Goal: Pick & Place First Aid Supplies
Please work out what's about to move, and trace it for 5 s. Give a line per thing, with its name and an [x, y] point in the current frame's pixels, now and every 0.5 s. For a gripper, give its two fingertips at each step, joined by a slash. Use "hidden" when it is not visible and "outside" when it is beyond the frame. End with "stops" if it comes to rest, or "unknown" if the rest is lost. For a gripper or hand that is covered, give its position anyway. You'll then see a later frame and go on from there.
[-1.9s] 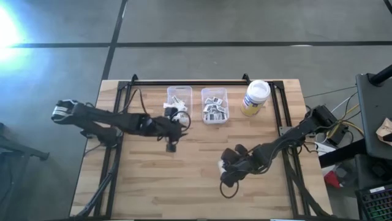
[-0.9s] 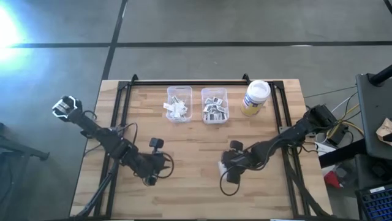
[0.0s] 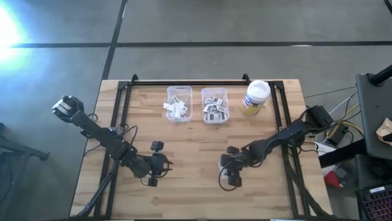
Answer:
white first aid packet: [224, 171] [218, 172] [198, 172] [194, 170] [194, 170] [194, 169] [194, 168] [192, 168] [191, 167] [188, 167] [186, 167]
robot's left gripper: [173, 164]/[172, 169] [173, 164]/[172, 169] [173, 164]/[172, 169] [176, 168]/[176, 172] [182, 167]/[183, 170] [185, 170]/[186, 172] [185, 170]/[186, 172] [186, 169]/[187, 171] [183, 168]/[184, 170] [184, 169]/[185, 171] [180, 171]/[182, 173]
robot's right gripper: [225, 175]/[225, 169] [218, 178]/[219, 173] [198, 179]/[200, 174] [195, 176]/[196, 171] [196, 175]/[197, 170] [198, 172]/[199, 169] [197, 169]/[197, 168] [194, 169]/[194, 168] [192, 165]/[193, 164] [188, 167]/[188, 166] [187, 168]/[188, 167]

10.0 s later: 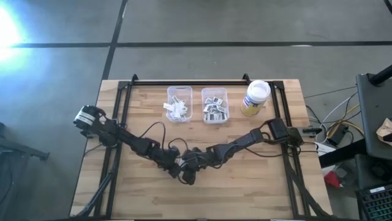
white first aid packet: [184, 168] [184, 168] [186, 165] [185, 166] [183, 167] [183, 168] [183, 168] [184, 168] [188, 167] [192, 158] hidden
robot's left gripper: [176, 171]/[178, 173] [177, 170]/[178, 170] [178, 169]/[178, 170] [177, 169]/[178, 170] [177, 169]/[178, 170] [177, 169]/[178, 170] [177, 169]/[178, 170] [178, 169]/[178, 170] [176, 169]/[178, 172] [172, 164]/[173, 168] [170, 154]/[171, 159]
robot's right gripper: [182, 170]/[182, 169] [183, 167]/[183, 166] [190, 164]/[191, 163] [190, 163]/[192, 160] [188, 162]/[191, 159] [185, 162]/[188, 159] [185, 163]/[187, 161] [186, 162]/[186, 162] [190, 162]/[190, 162] [191, 156]/[191, 156] [190, 141]/[190, 141]

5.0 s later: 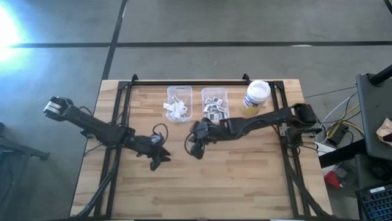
white first aid packet: hidden [186, 122] [179, 113] [179, 114] [181, 115] stops
robot's left gripper: [170, 154]/[171, 159] [172, 153]/[170, 158] [171, 152]/[169, 157] [171, 152]/[169, 157] [171, 152]/[169, 157] [171, 152]/[169, 157] [171, 152]/[169, 157] [171, 152]/[169, 157] [166, 150]/[165, 154] [163, 140]/[163, 140] [157, 137]/[157, 137]
robot's right gripper: [190, 141]/[190, 141] [183, 122]/[183, 122] [183, 106]/[184, 106] [186, 102]/[186, 102] [185, 105]/[185, 105] [185, 105]/[185, 105] [183, 105]/[183, 104] [180, 105]/[182, 103] [187, 118]/[188, 114] [202, 117]/[202, 115] [224, 119]/[224, 116]

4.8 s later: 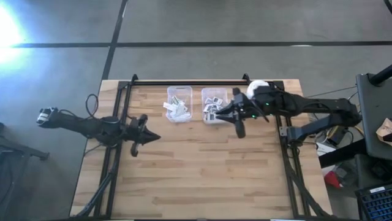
robot's left gripper: [160, 137]/[160, 137] [155, 140]/[155, 140] stops
robot's right gripper: [215, 118]/[215, 115] [236, 124]/[235, 121] [243, 124]/[243, 122] [248, 126]/[247, 122] [249, 126]/[249, 124] [250, 128]/[250, 125] [249, 123]/[249, 121] stops

